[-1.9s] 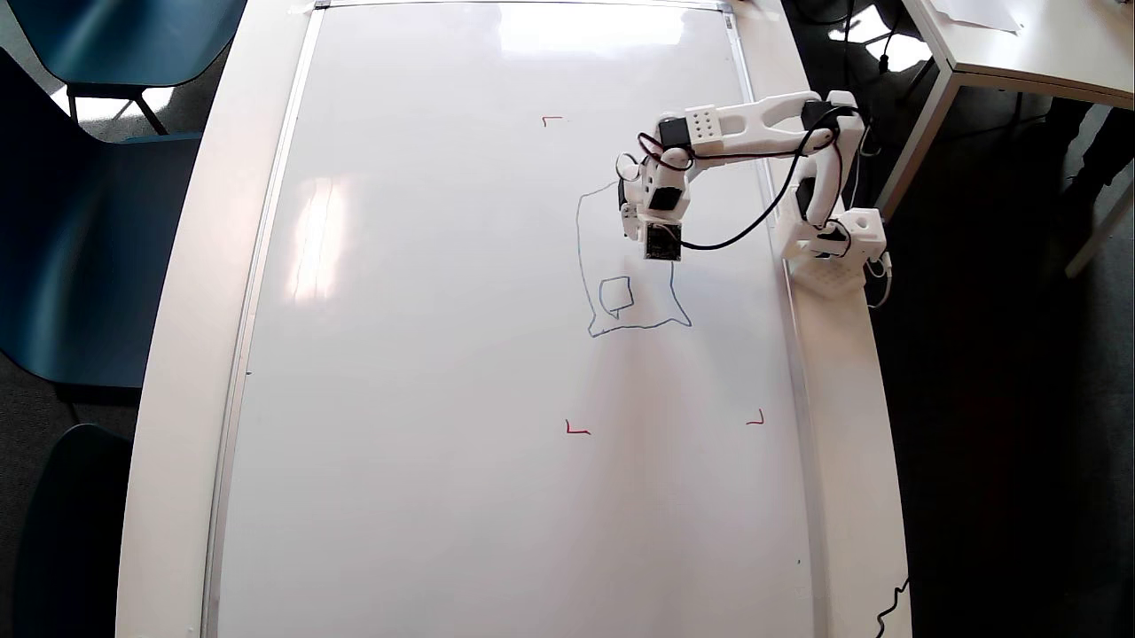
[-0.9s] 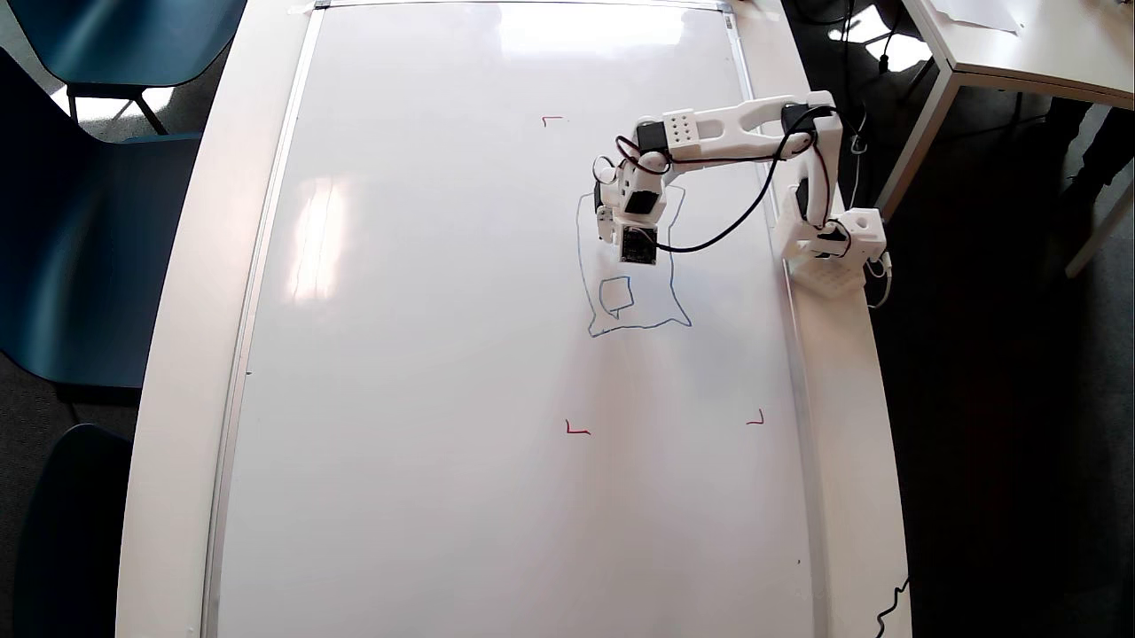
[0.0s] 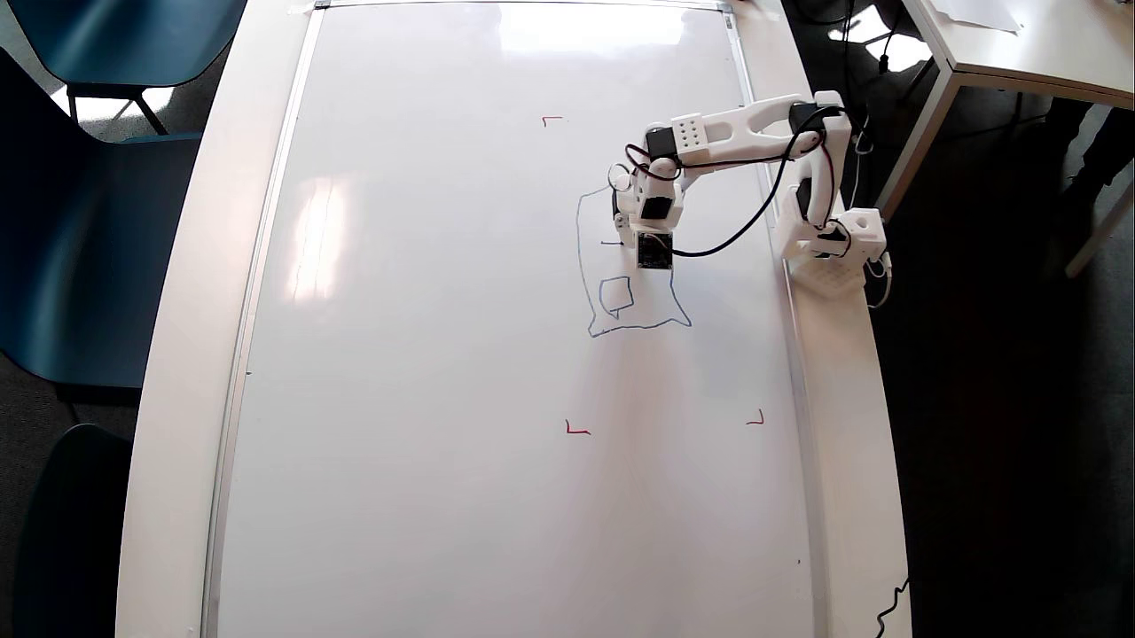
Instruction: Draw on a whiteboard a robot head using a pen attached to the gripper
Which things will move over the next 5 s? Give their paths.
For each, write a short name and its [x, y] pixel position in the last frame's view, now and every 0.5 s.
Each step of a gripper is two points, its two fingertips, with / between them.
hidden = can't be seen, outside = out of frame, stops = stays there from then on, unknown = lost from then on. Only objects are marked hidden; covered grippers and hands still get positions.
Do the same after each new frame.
marker pen: [617, 207] [626, 207] [626, 179] [615, 186] [598, 190] [598, 213] [605, 210] [610, 201] [614, 189] [621, 195] [631, 212]
gripper: [629, 257]/[629, 256] [638, 255]/[638, 255] [636, 225]/[636, 224] [614, 232]/[614, 232] [595, 237]/[595, 236] [602, 263]/[602, 263] [610, 260]/[610, 260] [613, 249]/[613, 249] [611, 244]/[610, 243] [627, 250]/[626, 249] [638, 265]/[637, 264]

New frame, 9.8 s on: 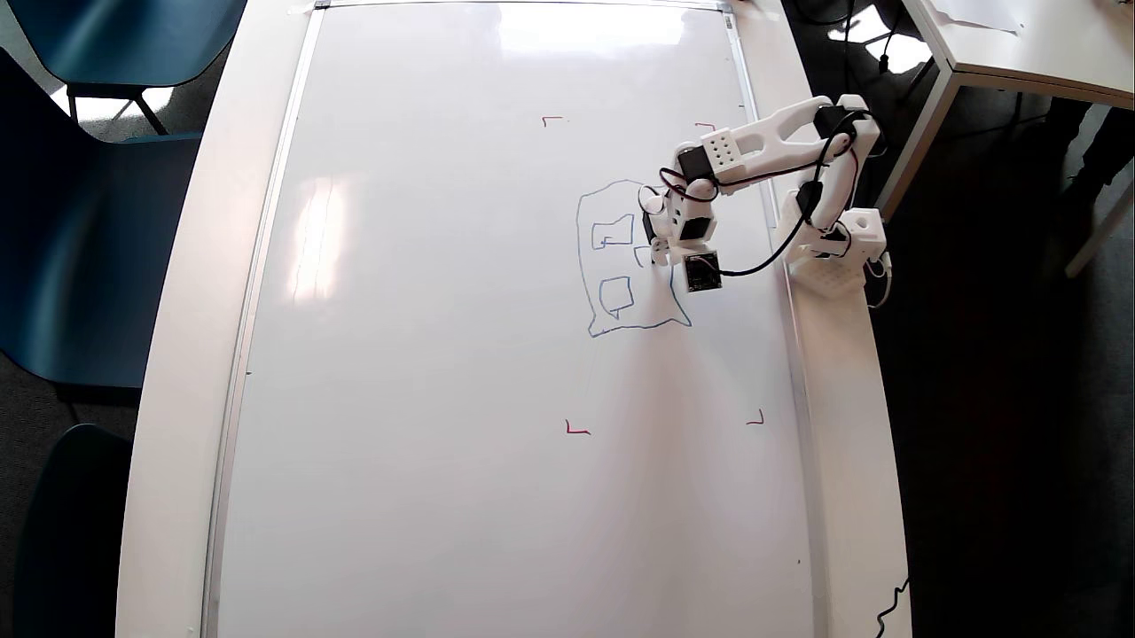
marker pen: [649, 229] [645, 229] [641, 225] [624, 213] [598, 212] [588, 216] [587, 219] [584, 222] [581, 225] [575, 231] [570, 239]
gripper: [658, 276]/[657, 275] [647, 282]/[647, 281] [646, 271]/[645, 270] [616, 258]/[615, 257] [599, 260]/[598, 259] [588, 264]/[587, 263] [587, 268]/[587, 267] [591, 271]/[590, 270] [584, 274]/[583, 274] [564, 278]/[564, 277] [561, 281]/[560, 280]

